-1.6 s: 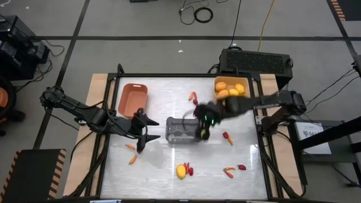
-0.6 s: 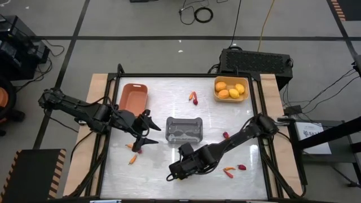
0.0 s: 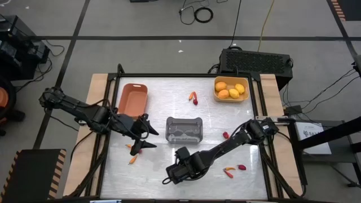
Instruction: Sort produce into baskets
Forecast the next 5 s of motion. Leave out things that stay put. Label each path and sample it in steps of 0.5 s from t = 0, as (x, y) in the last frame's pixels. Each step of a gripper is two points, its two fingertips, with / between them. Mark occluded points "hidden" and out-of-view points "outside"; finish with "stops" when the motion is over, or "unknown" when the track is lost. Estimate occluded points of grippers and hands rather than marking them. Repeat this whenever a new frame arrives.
yellow lemon: hidden hidden hidden hidden hidden hidden (188, 153) (204, 123) hidden hidden (231, 86)
robot's left gripper: (159, 135)/(156, 147) (158, 135)/(156, 147) (159, 135)/(156, 147) (159, 134)/(157, 146) (159, 134)/(157, 146) (159, 134)/(157, 146) (159, 132)/(157, 144) (162, 122)/(160, 134) (158, 121)/(157, 133) (156, 110)/(160, 120) (154, 102)/(160, 110)
robot's right gripper: (176, 168)/(185, 164) (176, 166)/(185, 163) (175, 166)/(187, 162) (175, 170)/(188, 166) (174, 173)/(187, 169) (177, 173)/(185, 171) (179, 170)/(186, 167) (202, 129)/(210, 126) (214, 94)/(221, 91) (229, 89)/(234, 85) (232, 83)/(237, 79)

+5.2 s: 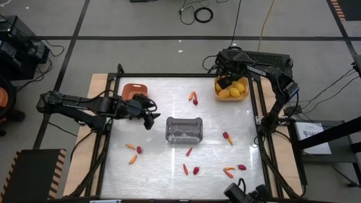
robot's left gripper: (155, 105)/(160, 114) (154, 107)/(159, 116) (154, 109)/(159, 118) (147, 133)/(149, 143) (142, 145)/(144, 155) (132, 154)/(137, 163) (129, 156)/(135, 165) (131, 158)/(135, 165) (132, 160)/(135, 164) (134, 159)/(135, 161) (144, 125)/(146, 126)
robot's right gripper: (230, 83)/(236, 79) (232, 86)/(239, 81) (222, 81)/(230, 77) (208, 96)/(214, 90) (204, 104)/(210, 96) (202, 103)/(207, 94) (201, 102)/(205, 93) stops

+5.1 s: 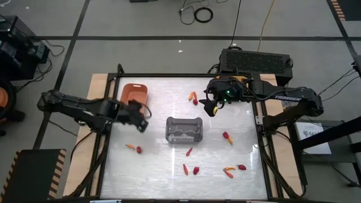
robot's left gripper: (143, 117)/(144, 119) (136, 100)/(138, 101) (137, 96)/(139, 98) (138, 96)/(142, 99) (164, 97)/(167, 101) (182, 93)/(185, 97) (186, 96)/(191, 100) (188, 95)/(193, 101) (186, 96)/(191, 101) (185, 98)/(191, 103) (186, 99)/(188, 101)
robot's right gripper: (199, 101)/(204, 92) (198, 101)/(204, 94) (199, 108)/(205, 102) (200, 114)/(207, 108) (205, 117)/(211, 111) stops

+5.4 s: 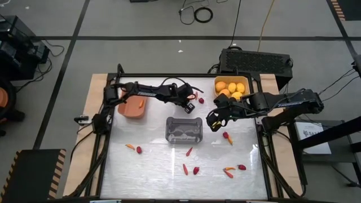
robot's left gripper: (187, 101)/(187, 101) (167, 100)/(167, 100) (133, 105)/(134, 105) (133, 108)/(134, 108) (132, 105)/(136, 108) (146, 97)/(148, 101) (149, 99)/(151, 104) (148, 97)/(151, 105) (148, 97)/(151, 105) (148, 97)/(151, 105) (145, 97)/(148, 105)
robot's right gripper: (207, 118)/(213, 112) (206, 118)/(212, 112) (204, 117)/(210, 110) (203, 121)/(209, 114) (223, 137)/(230, 130) (232, 164)/(232, 154) (234, 170)/(234, 160) (232, 171)/(231, 161) (233, 170)/(233, 165) (231, 170)/(231, 170) (220, 158)/(220, 158)

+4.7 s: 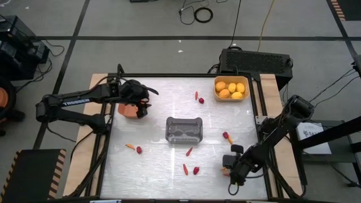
orange carrot: (227, 168) hidden hidden hidden hidden hidden hidden hidden hidden (127, 108) (127, 108)
robot's left gripper: (148, 97)/(151, 105) (143, 97)/(146, 105) (133, 97)/(136, 105) (124, 95)/(129, 102) (119, 97)/(125, 104) (120, 98)/(125, 104) (129, 99)/(134, 106) (142, 101)/(145, 109) (162, 116)/(160, 126) (185, 141)/(181, 151) (189, 165)/(184, 174)
robot's right gripper: (229, 168)/(229, 167) (205, 145)/(205, 145) (170, 113)/(170, 113) (143, 103)/(143, 103) (136, 102)/(136, 102) (140, 104)/(141, 101) (172, 108)/(173, 105) (190, 130)/(190, 127) (202, 162)/(203, 159) (216, 182)/(217, 178) (229, 193)/(229, 188)

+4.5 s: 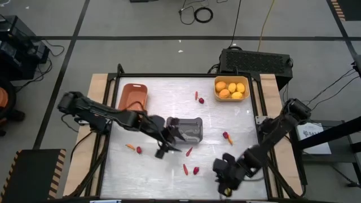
robot's left gripper: (185, 141)/(181, 151) (189, 165)/(184, 174) (187, 166)/(182, 174) (185, 165)/(179, 172) (183, 165)/(180, 169) (182, 166)/(182, 168) (178, 158)/(178, 158) (161, 129)/(161, 129) (135, 105)/(135, 105) (129, 102)/(130, 103) (130, 101)/(133, 104)
robot's right gripper: (216, 182)/(217, 178) (229, 193)/(229, 188) (226, 188)/(226, 184) (220, 181)/(221, 178) (218, 179)/(219, 175) (218, 179)/(219, 175) (219, 178)/(220, 174) (216, 171)/(217, 167) (207, 158)/(209, 155) (203, 155)/(205, 152) (203, 158)/(205, 155)

